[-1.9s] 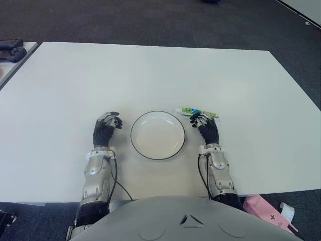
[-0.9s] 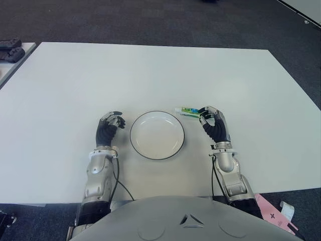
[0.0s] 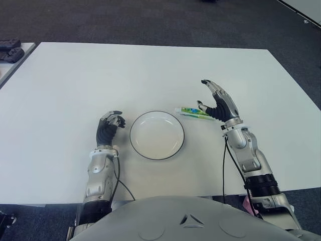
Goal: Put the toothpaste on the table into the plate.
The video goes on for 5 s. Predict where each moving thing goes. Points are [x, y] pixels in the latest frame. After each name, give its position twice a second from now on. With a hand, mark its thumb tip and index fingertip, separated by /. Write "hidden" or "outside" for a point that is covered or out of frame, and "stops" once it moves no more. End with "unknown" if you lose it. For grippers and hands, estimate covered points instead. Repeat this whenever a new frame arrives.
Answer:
green and white toothpaste tube: [198, 113] [198, 113] [198, 113] [198, 113] [198, 114] [198, 115] [199, 117] [201, 122] [201, 120] [199, 115] [198, 110]
right robot hand: [198, 101]/[202, 81] [193, 98]/[194, 82] [188, 101]/[189, 88] [186, 105]/[188, 96] [185, 110]/[188, 103] [191, 116]/[190, 107] [196, 122]/[192, 112] [197, 127]/[193, 115] [196, 125]/[194, 113] [194, 119]/[194, 107] [193, 113]/[194, 101]

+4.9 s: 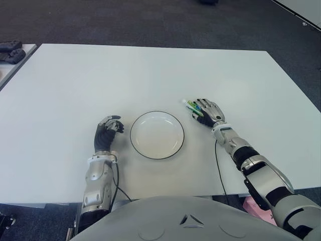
green and white toothpaste tube: [198, 110] [199, 109] [201, 108] [206, 106] [211, 105] [212, 105] [214, 107] [215, 106] [209, 99] [195, 101] [181, 109]
right robot hand: [193, 113]/[194, 102] [194, 111]/[195, 100] [195, 110]/[196, 100] [198, 107]/[197, 100] [203, 104]/[199, 100] [204, 105]/[200, 101] [206, 106]/[202, 102] [207, 106]/[203, 101] [200, 101]/[195, 94] [188, 105]/[180, 99] [176, 115]/[166, 111]

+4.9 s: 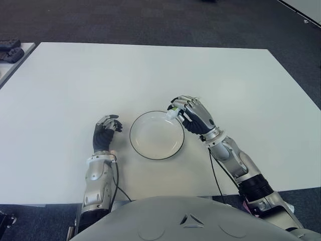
green and white toothpaste tube: [183, 107] [174, 118] [170, 128] stops
right robot hand: [178, 113]/[168, 109] [169, 124]/[159, 121] [165, 134]/[156, 132] [162, 138]/[153, 131] [157, 145]/[150, 125] [157, 148]/[151, 124] [159, 141]/[157, 117] [167, 130]/[172, 102] [185, 121]/[187, 101] [200, 121]/[196, 114] [201, 121]/[196, 118]

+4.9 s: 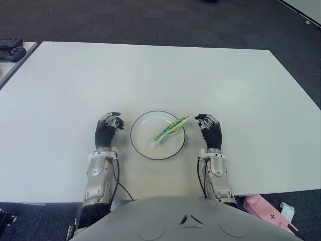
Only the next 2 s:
right robot hand: [200, 121]/[195, 118] [206, 121]/[200, 120] [205, 119]/[199, 119] [204, 118]/[197, 117] [202, 117]/[196, 117]

